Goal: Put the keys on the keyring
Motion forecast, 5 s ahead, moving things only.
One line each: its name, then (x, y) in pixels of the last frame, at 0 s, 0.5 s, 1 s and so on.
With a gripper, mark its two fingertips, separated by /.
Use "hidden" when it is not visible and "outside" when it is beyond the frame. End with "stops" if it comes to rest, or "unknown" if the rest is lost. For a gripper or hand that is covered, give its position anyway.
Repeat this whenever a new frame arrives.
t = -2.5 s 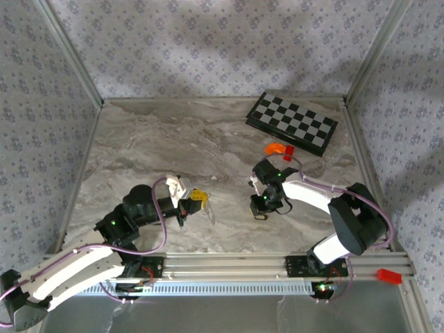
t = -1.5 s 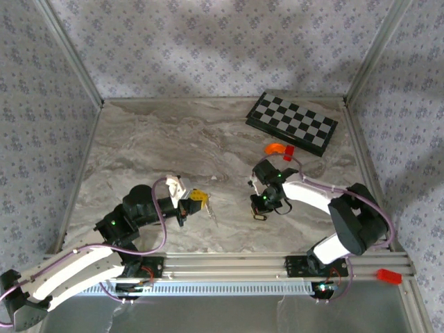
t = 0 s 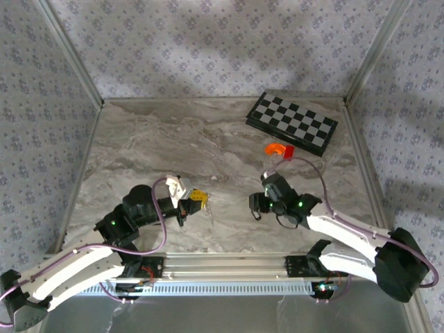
robot's right gripper: (252, 201)/(263, 200) (251, 197)/(260, 194) (253, 207)/(259, 205) (252, 209)/(254, 209) (253, 202)/(253, 202) (254, 205)/(255, 205) (253, 206)/(262, 204) (254, 191)/(264, 188) (248, 208)/(255, 202) stops

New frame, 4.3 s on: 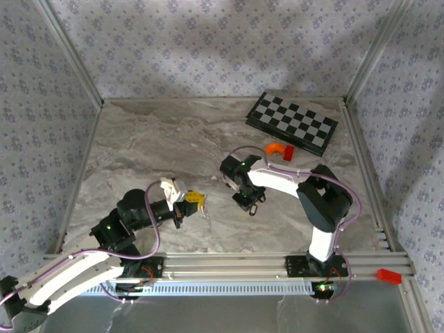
robot's right gripper: (247, 207)/(253, 202) (248, 209)/(253, 203) (251, 208)/(256, 203) (251, 206)/(254, 203) (254, 203)/(255, 202) (255, 201)/(257, 199) (256, 203)/(259, 200) (254, 204)/(259, 200) (255, 204)/(258, 201) (256, 201)/(257, 200) (251, 202)/(251, 201)

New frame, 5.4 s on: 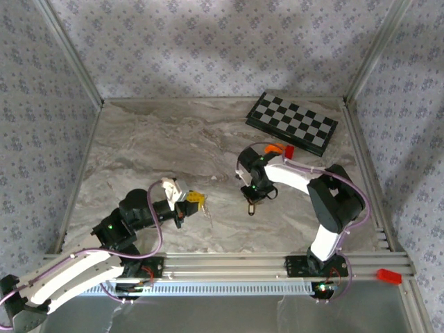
key with black tag: (252, 207) (252, 207) (251, 207) (247, 205) (240, 202) (223, 194) (215, 200) (212, 203) stops
robot's right gripper: (252, 202)/(252, 202) (250, 202)/(251, 201) (249, 202)/(251, 201) (249, 201)/(250, 201) (241, 200)/(241, 199) (222, 190)/(223, 190) (215, 196)/(215, 195) (211, 199)/(211, 199) stops

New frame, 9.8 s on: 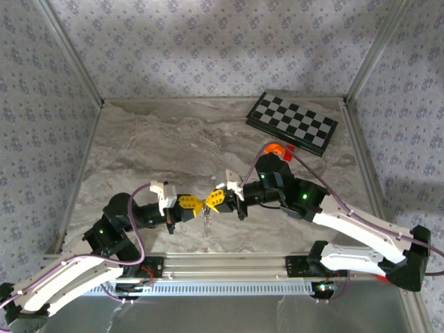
robot's left gripper: (203, 202)/(203, 202) (203, 203)/(203, 204) (202, 203)/(202, 203) (198, 201)/(198, 201) (201, 202)/(201, 203) (201, 202)/(201, 203) (202, 203)/(202, 203) (202, 203)/(202, 203) (202, 203)/(202, 203) (197, 193)/(201, 201) (202, 203)/(205, 210)
robot's right gripper: (207, 205)/(207, 204) (207, 208)/(207, 207) (208, 208)/(208, 207) (213, 205)/(214, 195) (211, 201)/(211, 190) (208, 205)/(207, 195) (206, 207)/(205, 199) (205, 205)/(204, 202) (205, 205)/(205, 204) (209, 203)/(209, 202) (214, 206)/(214, 205)

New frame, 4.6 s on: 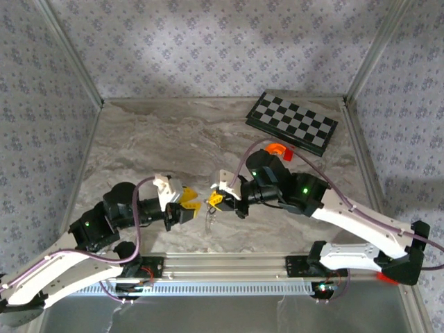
key with black tag: (212, 210) (213, 213) (215, 216) (214, 217) (210, 216) (209, 216) (210, 217) stops
keyring with metal tag: (208, 216) (210, 219) (212, 222) (210, 225) (202, 225) (201, 224) (205, 223) (207, 224) (209, 224) (207, 224) (210, 219)
robot's left gripper: (198, 195)/(201, 204) (203, 203)/(205, 210) (208, 205)/(209, 209) (208, 210)/(208, 210) (205, 209)/(205, 210) (206, 208)/(206, 208) (207, 208)/(207, 208) (206, 207)/(206, 209) (208, 211)/(208, 211) (209, 208)/(209, 208) (209, 205)/(210, 210)
robot's right gripper: (210, 202)/(210, 202) (214, 207)/(214, 206) (213, 209)/(213, 209) (212, 209)/(212, 209) (209, 213)/(209, 207) (209, 211)/(209, 207) (208, 210)/(208, 206) (208, 210)/(208, 209) (212, 212)/(211, 211) (211, 210)/(211, 205) (212, 208)/(212, 207)

